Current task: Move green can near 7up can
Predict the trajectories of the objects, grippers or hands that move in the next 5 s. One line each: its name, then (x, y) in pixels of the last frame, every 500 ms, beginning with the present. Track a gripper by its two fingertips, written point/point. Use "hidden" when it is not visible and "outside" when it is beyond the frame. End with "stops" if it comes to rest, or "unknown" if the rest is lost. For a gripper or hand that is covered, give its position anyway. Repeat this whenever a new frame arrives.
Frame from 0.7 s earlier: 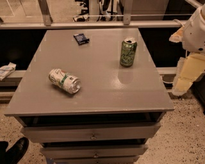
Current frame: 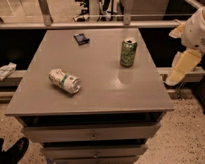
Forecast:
green soda can: (128, 52) (128, 52) (128, 52) (128, 52) (128, 52) (126, 49) (124, 46) (116, 47) (99, 58) (92, 65) (88, 70)
robot gripper: (170, 83)/(170, 34) (156, 72)/(163, 33) (141, 64)/(154, 33) (130, 59)/(143, 35) (124, 57)/(135, 39) (122, 54)/(131, 38) (119, 51)/(128, 37) (112, 53)/(120, 39) (95, 65)/(102, 49) (88, 72)/(95, 55) (84, 78)/(90, 61)

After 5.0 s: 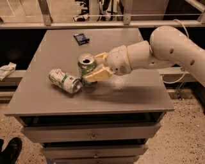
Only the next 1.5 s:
green soda can: (88, 70) (87, 72) (86, 74) (85, 76)
robot gripper: (84, 78)/(90, 61) (86, 85)/(90, 60) (87, 92)/(91, 60) (88, 96)/(91, 59)

